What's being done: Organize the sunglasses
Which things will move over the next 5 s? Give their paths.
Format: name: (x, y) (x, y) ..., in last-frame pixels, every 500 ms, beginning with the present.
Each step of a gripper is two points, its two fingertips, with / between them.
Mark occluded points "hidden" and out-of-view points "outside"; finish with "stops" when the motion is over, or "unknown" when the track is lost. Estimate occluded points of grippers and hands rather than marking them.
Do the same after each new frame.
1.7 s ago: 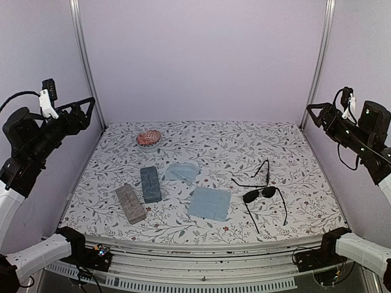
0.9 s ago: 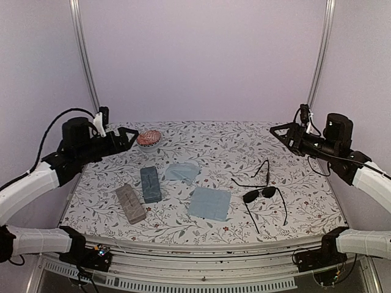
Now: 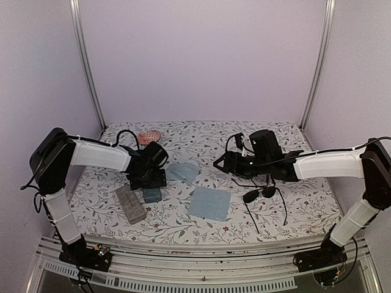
blue-grey glasses case with green lining: (151, 184) (157, 173) (174, 143) (176, 129) (176, 119) (171, 123) (156, 120) (143, 113) (150, 120) (156, 125) (160, 126)
robot's left gripper: (140, 185)/(161, 182) (145, 182)/(160, 181) (171, 144)/(182, 140) (180, 127)/(183, 120) (180, 120)/(180, 113) (173, 122)/(172, 116) (164, 128)/(160, 125) (144, 112)/(142, 109) (151, 124)/(152, 119) (155, 131)/(157, 126) (155, 131)/(156, 128)
robot's right gripper: (214, 165)/(227, 170) (206, 168)/(220, 173) (192, 156)/(199, 162) (178, 138)/(180, 144) (172, 134)/(173, 139) (171, 137)/(172, 141) (182, 134)/(180, 139) (196, 119)/(195, 125) (156, 121)/(168, 116) (163, 130)/(170, 128) (175, 123)/(187, 124)

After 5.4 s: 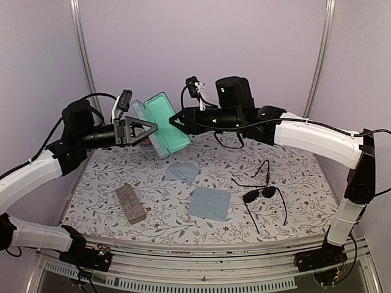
blue-grey glasses case with green lining: (161, 125) (170, 131) (203, 140) (210, 156) (209, 157) (211, 159) (215, 161) (209, 159) stops
robot's left gripper: (156, 130)/(157, 128) (153, 131)/(159, 126) (138, 129)/(152, 126) (140, 139)/(153, 137) (141, 141)/(155, 140) (142, 143)/(156, 141) (144, 147)/(157, 145) (144, 160)/(157, 157) (144, 170)/(156, 168) (164, 176)/(174, 176) (189, 182)/(196, 184)
robot's right gripper: (171, 120)/(180, 119) (178, 128)/(181, 128) (215, 143)/(217, 145) (219, 161)/(224, 164) (221, 162)/(231, 167) (224, 162)/(232, 165) (222, 167)/(228, 170) (199, 173)/(206, 178) (200, 183)/(209, 185) (216, 195)/(225, 196) (229, 193)/(236, 195)

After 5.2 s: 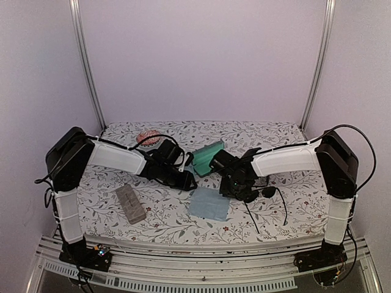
robot's left gripper: (189, 186)/(196, 187) (193, 186)/(200, 188) (199, 189)/(199, 189) (194, 189)/(194, 189) (192, 190)/(192, 190) (192, 190)/(192, 190) (190, 188)/(190, 188) (188, 194)/(188, 194) (191, 186)/(191, 186) (192, 189)/(192, 189) (190, 191)/(190, 191)
robot's right gripper: (228, 193)/(235, 195) (226, 194)/(232, 195) (223, 193)/(226, 194) (223, 190)/(226, 190) (221, 187)/(226, 187) (220, 188)/(221, 188) (224, 187)/(224, 187) (220, 189)/(220, 188) (225, 182)/(226, 182) (226, 187)/(226, 187) (223, 188)/(224, 188)

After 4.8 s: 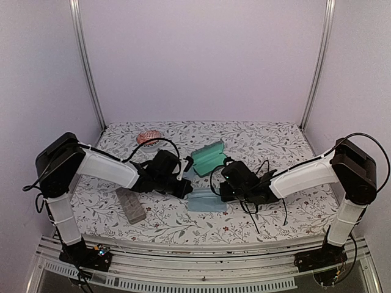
robot's left gripper: (191, 190)/(191, 190) (190, 193)/(190, 193) (191, 198)/(191, 198) (192, 201)/(198, 204) (192, 206)/(197, 208) (196, 199)/(198, 200) (195, 202)/(196, 203) (183, 191)/(196, 191) (183, 201)/(192, 200) (191, 202)/(195, 201) (192, 200)/(192, 200)
robot's right gripper: (224, 188)/(225, 188) (223, 190)/(224, 190) (223, 193)/(224, 193) (216, 198)/(222, 197) (216, 197)/(223, 196) (209, 201)/(214, 201) (221, 195)/(228, 196) (223, 196)/(233, 197) (222, 203)/(228, 203) (220, 203)/(223, 203) (221, 199)/(222, 199)

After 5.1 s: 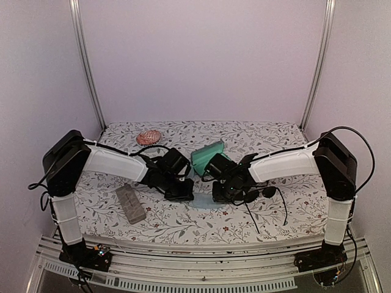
square light blue cleaning cloth: (206, 201) (211, 173) (214, 162) (214, 160) (213, 163) stops
robot's left gripper: (193, 198)/(193, 198) (200, 169)/(200, 169) (201, 165)/(201, 165) (202, 162)/(202, 162) (200, 167)/(200, 167) (196, 168)/(203, 166) (202, 162)/(205, 161) (202, 168)/(205, 167) (197, 169)/(202, 168) (197, 158)/(205, 156) (173, 150)/(190, 149)
robot's right gripper: (221, 198)/(222, 198) (222, 164)/(222, 164) (224, 152)/(225, 152) (223, 151)/(223, 151) (223, 154)/(224, 154) (222, 153)/(227, 152) (220, 157)/(223, 157) (219, 158)/(221, 158) (220, 159)/(226, 159) (226, 144)/(237, 145) (265, 168)/(279, 170)

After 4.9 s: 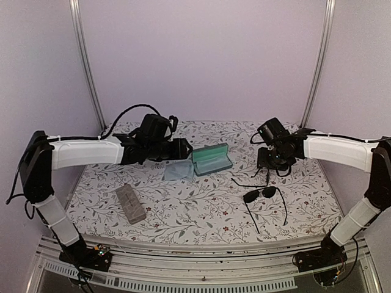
black aviator sunglasses: (263, 200) (263, 200) (263, 199) (232, 176) (206, 172) (203, 172) (202, 171) (201, 166) (201, 159) (199, 155) (179, 131)
robot's left gripper: (179, 150)/(191, 149) (157, 143)/(179, 146) (164, 145)/(183, 149) (172, 144)/(190, 148) (190, 157)/(200, 160) (196, 160)/(201, 161) (196, 165)/(197, 165) (195, 163)/(195, 163) (197, 152)/(197, 152) (198, 149)/(198, 149) (175, 130)/(176, 129)
robot's right gripper: (260, 162)/(274, 164) (277, 195)/(288, 197) (279, 201)/(280, 201) (252, 175)/(253, 175) (224, 165)/(225, 165) (221, 166)/(222, 166) (218, 164)/(219, 164) (212, 160)/(223, 158) (217, 143)/(220, 144) (215, 145)/(217, 145) (197, 141)/(199, 140)

